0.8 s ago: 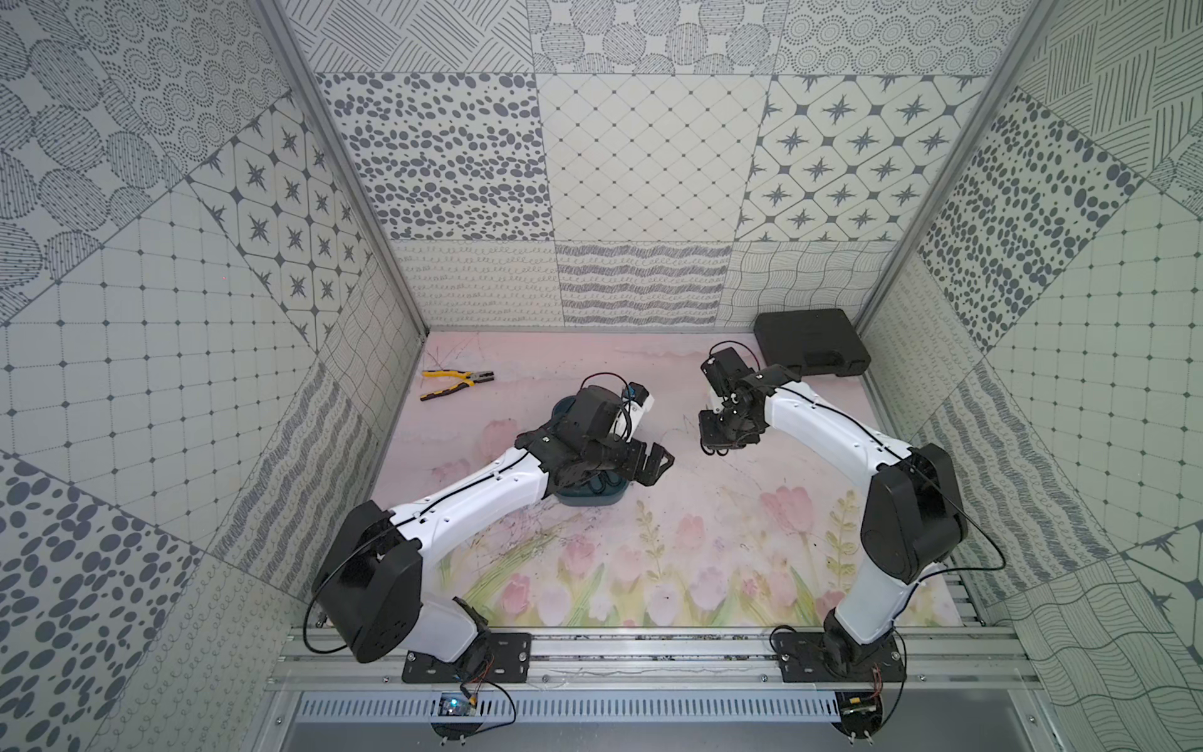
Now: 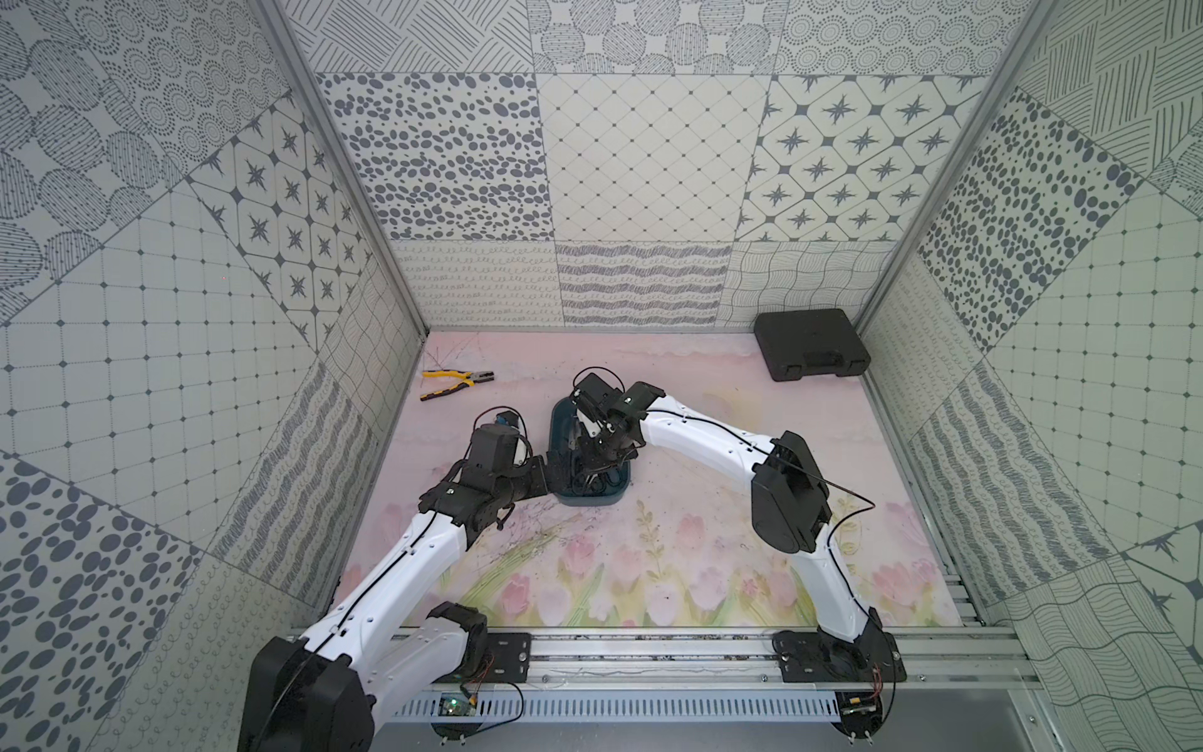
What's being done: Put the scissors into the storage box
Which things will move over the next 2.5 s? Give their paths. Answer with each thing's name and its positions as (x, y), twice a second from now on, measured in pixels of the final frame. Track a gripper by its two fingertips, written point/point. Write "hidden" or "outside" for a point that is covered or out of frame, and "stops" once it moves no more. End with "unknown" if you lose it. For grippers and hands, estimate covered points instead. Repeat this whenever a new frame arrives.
robot's left gripper: (523, 474)/(566, 463) (511, 453)/(555, 443) (473, 464)/(522, 456) (477, 472)/(524, 467) (487, 458)/(532, 456) (484, 431)/(529, 429)
robot's right gripper: (592, 467)/(594, 467) (647, 406)/(678, 399) (778, 418)/(818, 417) (792, 427)/(831, 433) (780, 438)/(817, 442) (767, 421)/(810, 420)

